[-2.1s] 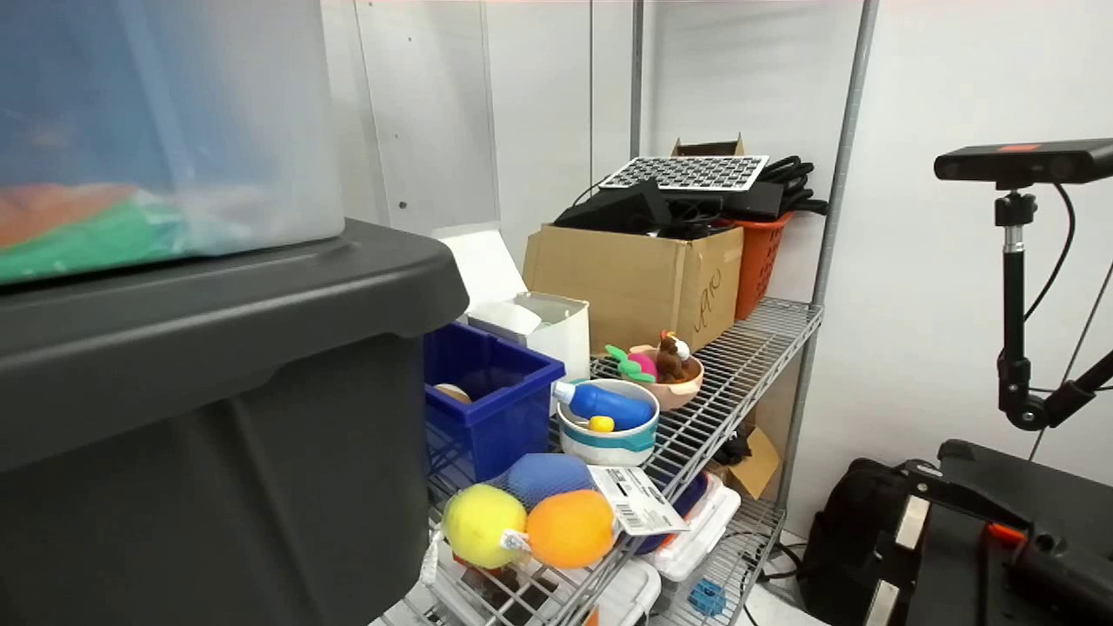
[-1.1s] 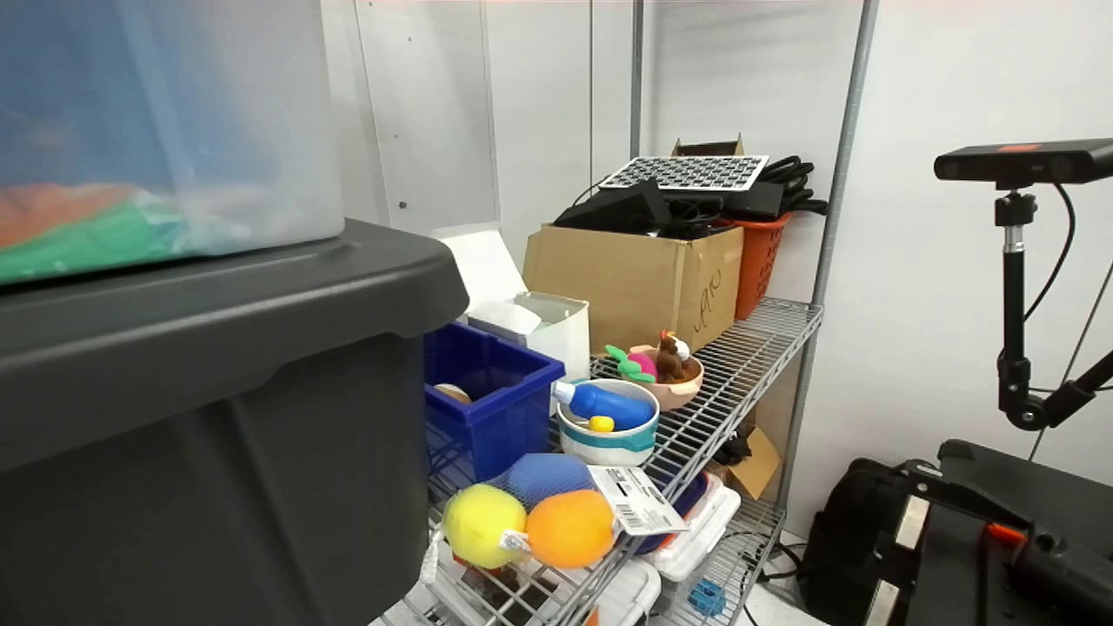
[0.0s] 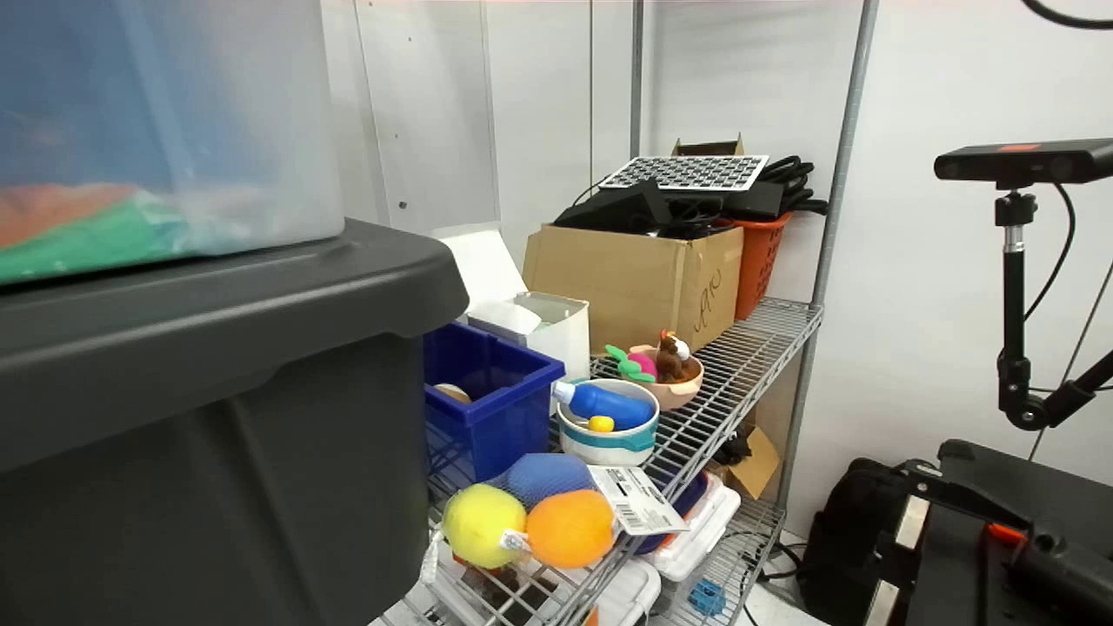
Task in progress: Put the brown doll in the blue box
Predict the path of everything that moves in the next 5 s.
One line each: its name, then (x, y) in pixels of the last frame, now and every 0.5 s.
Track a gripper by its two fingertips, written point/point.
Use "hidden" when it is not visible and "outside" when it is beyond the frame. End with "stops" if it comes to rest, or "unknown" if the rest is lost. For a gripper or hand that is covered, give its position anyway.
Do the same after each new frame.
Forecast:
gripper: outside (957, 235)/(936, 248) (855, 237)/(841, 251) (793, 242)/(775, 260) (737, 247)/(709, 266) (696, 277)/(660, 298) (678, 318)/(640, 345) (672, 323)/(641, 354) (673, 343)/(650, 375) (668, 328)/(643, 358) (700, 299)/(672, 321)

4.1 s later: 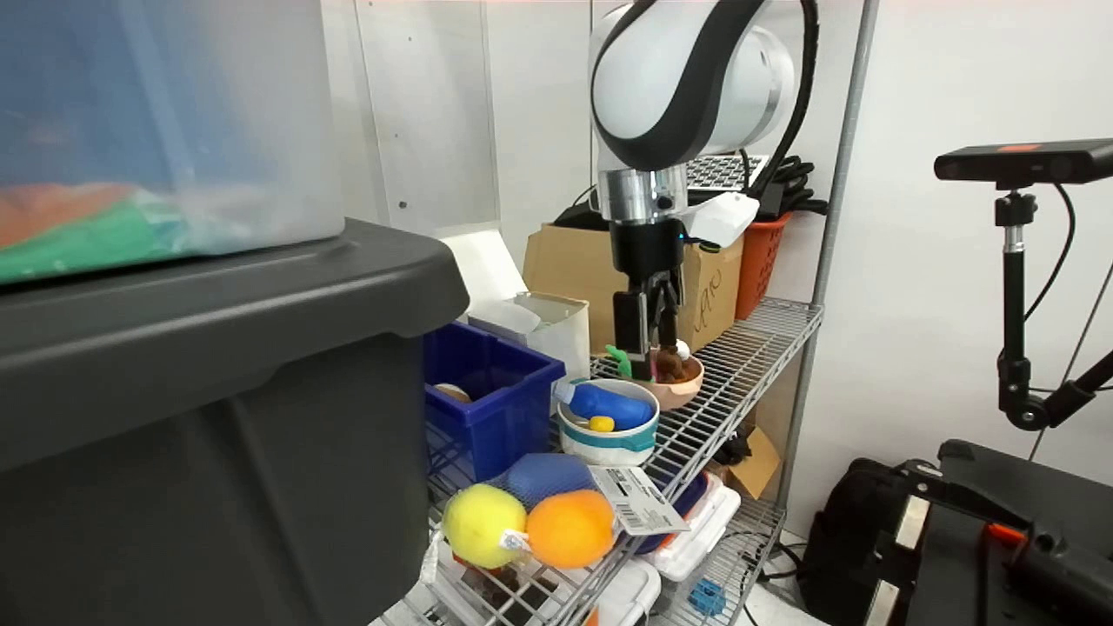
gripper: (668, 344)/(644, 377) (676, 318)/(650, 344) (705, 305)/(678, 327) (711, 340)/(682, 362) (693, 328)/(657, 345) (692, 330)/(655, 347) (693, 333)/(656, 350) (694, 333)/(657, 350) (698, 342)/(661, 360) (690, 350)/(665, 361) (677, 359)/(674, 360)

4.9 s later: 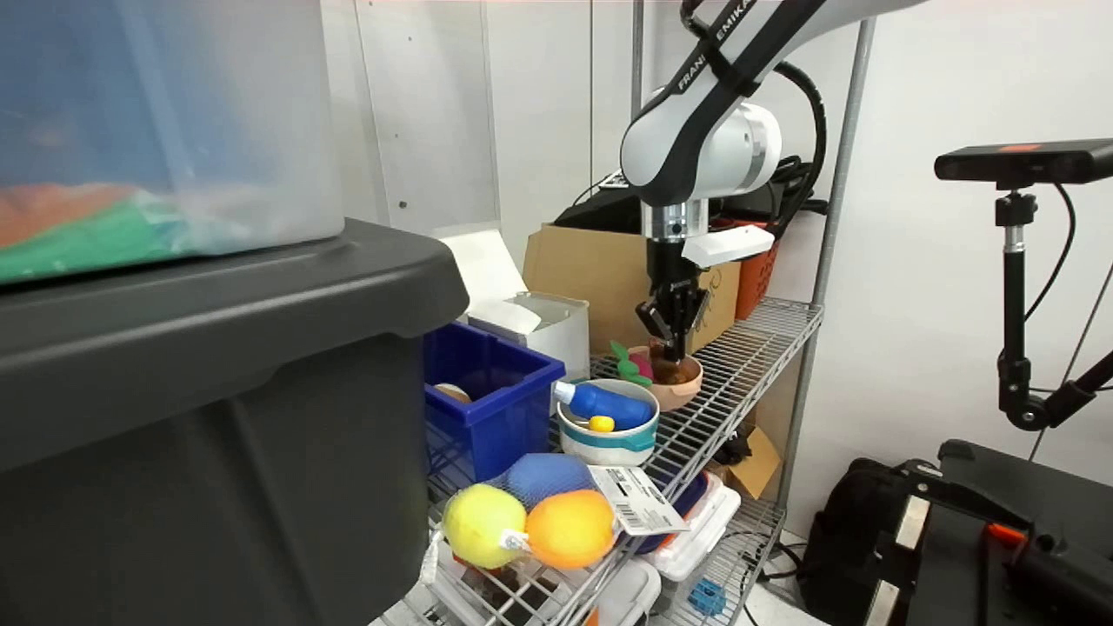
brown plush doll: (668, 365) (667, 348) (665, 330) (663, 309) (652, 275) (607, 259) (567, 262) (593, 274) (567, 277) (535, 284) (509, 291)
gripper: (678, 358)/(673, 360) (675, 358)/(673, 359) (676, 342)/(674, 343) (677, 305)/(675, 306) (667, 267)/(665, 268) (621, 250)/(619, 250) (583, 254)/(580, 255) (611, 267)/(609, 267) (585, 261)/(583, 262) (550, 278)/(548, 279) (528, 284)/(525, 285)

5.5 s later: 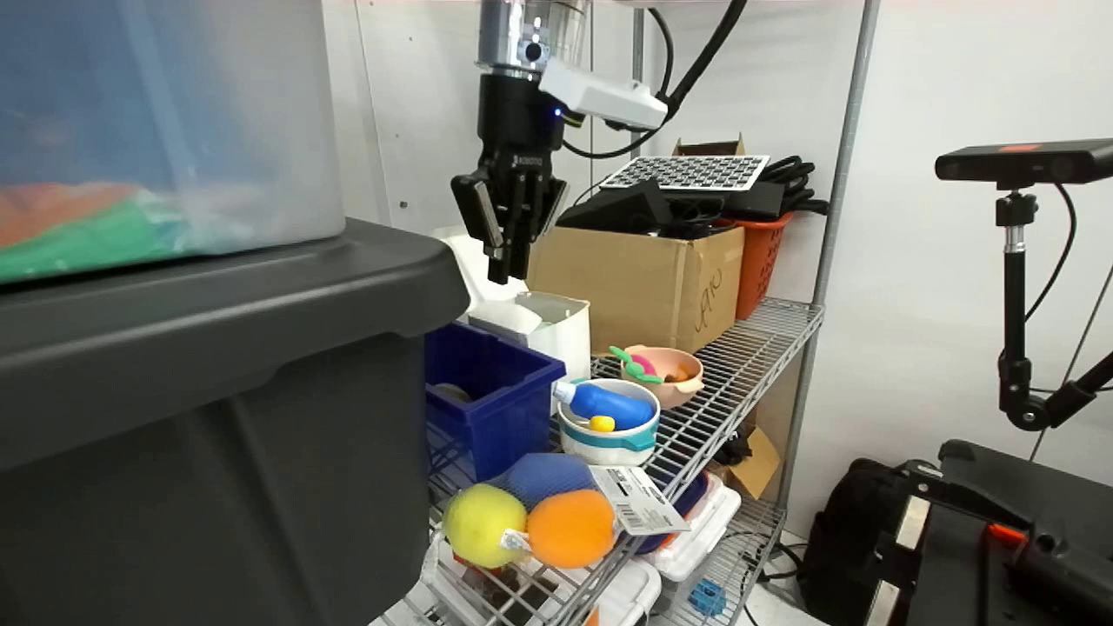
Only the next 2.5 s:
gripper: (516, 276)/(499, 281) (559, 257)/(513, 268) (657, 233)/(608, 243) (766, 214)/(725, 224) (824, 242)/(795, 259) (861, 247)/(846, 269)

